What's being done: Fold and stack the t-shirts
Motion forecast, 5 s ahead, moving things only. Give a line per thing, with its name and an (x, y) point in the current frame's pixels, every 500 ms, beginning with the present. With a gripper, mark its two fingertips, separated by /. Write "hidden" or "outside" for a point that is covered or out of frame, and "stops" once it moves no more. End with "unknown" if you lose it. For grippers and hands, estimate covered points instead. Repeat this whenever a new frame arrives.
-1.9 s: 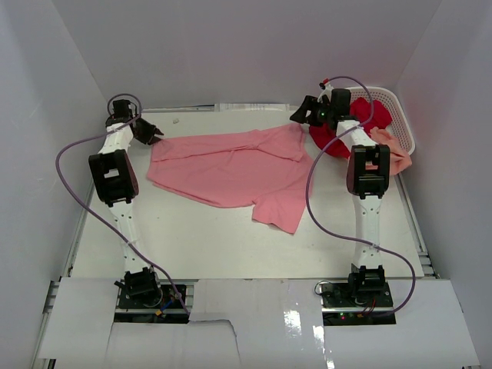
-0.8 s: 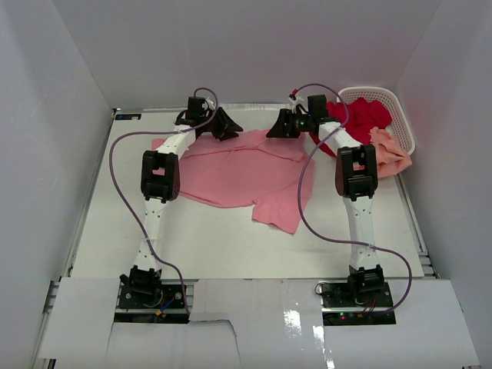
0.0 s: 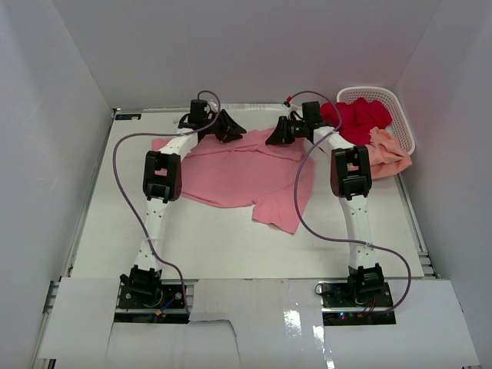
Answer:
robot's left gripper: (243, 137)/(246, 132) (244, 143)/(248, 138) (245, 144)/(248, 139) (245, 144)/(249, 139) (242, 148)/(246, 143) (235, 145)/(239, 139) (177, 128)/(180, 122) (180, 143)/(184, 136) (178, 145)/(181, 139) (173, 140)/(178, 133) (155, 114)/(160, 106)
robot's right gripper: (266, 142)/(267, 142) (266, 149)/(266, 149) (260, 156)/(260, 156) (258, 167)/(258, 167) (261, 152)/(268, 153) (280, 130)/(290, 131) (286, 134)/(298, 135) (290, 134)/(299, 135) (298, 134)/(303, 135) (297, 132)/(308, 133) (302, 107)/(317, 107)

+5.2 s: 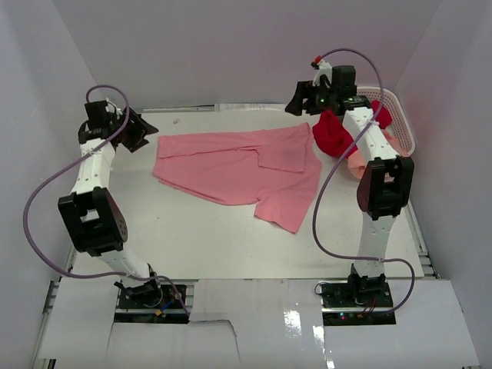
robot's left gripper: (148, 140)/(157, 129) (151, 185)/(165, 171) (160, 193)/(167, 183) (160, 187)/(164, 180) (159, 187)/(163, 180) (160, 184)/(162, 181) (160, 180)/(162, 177) (163, 175)/(163, 175) (166, 192)/(166, 192) (154, 206)/(154, 206) (144, 204)/(144, 204)
robot's right gripper: (284, 110)/(299, 108) (225, 161)/(226, 161) (214, 173)/(214, 173) (212, 170)/(212, 170) (213, 172)/(213, 172) (215, 176)/(215, 176) stops

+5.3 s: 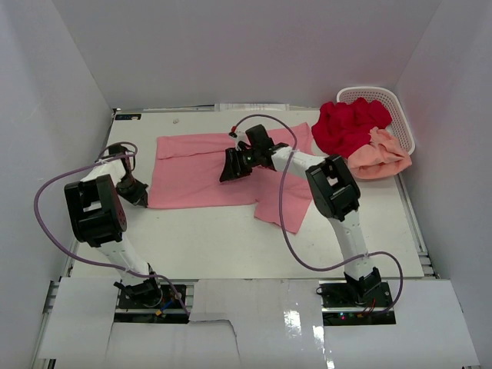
pink t-shirt: (240, 173) (240, 173) (240, 173) (240, 173) (240, 173) (240, 173) (239, 171) (237, 166) (237, 160) (236, 156) (236, 153)
robot's left gripper: (146, 206)/(146, 206) (148, 205)/(148, 205) (149, 205)/(149, 205) (149, 205)/(149, 205) (149, 204)/(149, 204) (149, 204)/(149, 204) (150, 203)/(150, 203) (146, 184)/(146, 184) (146, 174)/(146, 174) (146, 165)/(146, 165) (146, 159)/(146, 159)
robot's right gripper: (220, 180)/(227, 179) (268, 205)/(278, 203) (291, 230)/(301, 230) (290, 233)/(299, 234) (289, 226)/(293, 227) (298, 230)/(298, 230) (302, 221)/(302, 221) (308, 185)/(308, 185) (304, 157)/(304, 157) (295, 142)/(295, 142) (293, 119)/(293, 119)

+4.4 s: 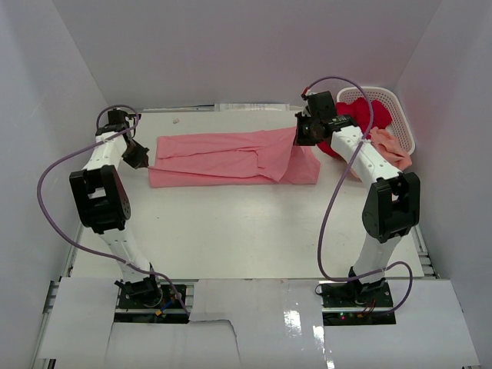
robot's left gripper: (146, 166)/(146, 166) (145, 159)/(145, 159) (147, 148)/(147, 148) (152, 148)/(152, 148) (151, 144)/(151, 144) (153, 148)/(153, 148) (147, 146)/(154, 136) (156, 144)/(164, 132) (224, 160)/(228, 157) (238, 149)/(242, 146) (245, 156)/(249, 153)
robot's right gripper: (295, 143)/(295, 143) (293, 119)/(293, 119) (294, 118)/(294, 118) (295, 116)/(295, 116) (300, 114)/(300, 114) (299, 116)/(299, 116) (294, 103)/(305, 104) (280, 129)/(289, 130) (272, 150)/(279, 152) stops

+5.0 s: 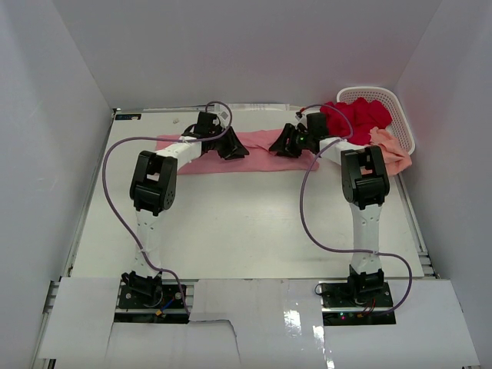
pink t-shirt: (236, 152) (236, 152) (236, 151) (236, 152) (237, 153) (236, 155) (235, 161) (237, 169) stops
robot's left gripper: (245, 156)/(249, 153) (246, 165)/(250, 162) (246, 167)/(250, 164) (247, 169)/(251, 166) (248, 172)/(253, 170) (245, 175)/(250, 172) (242, 179)/(247, 177) (239, 191)/(244, 189) stops
robot's right gripper: (270, 150)/(277, 153) (271, 147)/(271, 147) (262, 116)/(269, 120) (266, 128)/(273, 131) (275, 138)/(283, 138) (291, 164)/(299, 163) (292, 169)/(300, 168) (296, 196)/(308, 195) (274, 159)/(283, 156) (271, 156)/(278, 153) (272, 162)/(278, 159)

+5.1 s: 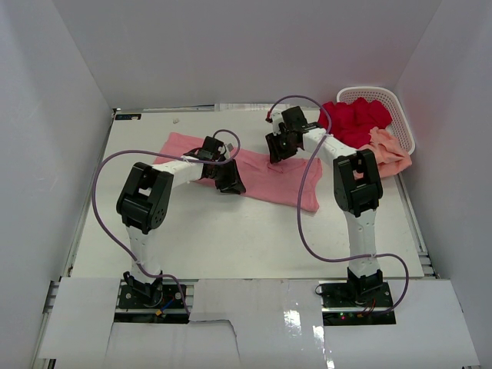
pink t-shirt: (238, 172) (238, 172) (239, 170) (238, 171) (238, 171) (238, 172) (238, 171) (235, 166) (234, 168) (234, 175) (243, 185)
robot's left gripper: (240, 193)/(246, 191) (240, 193)/(246, 191) (240, 193)/(246, 191) (240, 193)/(245, 191) (219, 139)/(226, 135) (184, 147)/(191, 143) (180, 146)/(187, 142) (172, 161)/(180, 156) (171, 186)/(179, 181) (191, 208)/(198, 203) (209, 233)/(217, 227)
robot's right gripper: (271, 162)/(278, 159) (274, 161)/(274, 161) (264, 144)/(268, 142) (269, 156)/(278, 152) (289, 183)/(289, 183) (292, 206)/(293, 206) (293, 202)/(293, 202) (294, 187)/(294, 187) (295, 161)/(295, 161) (289, 145)/(289, 145) (288, 139)/(288, 139)

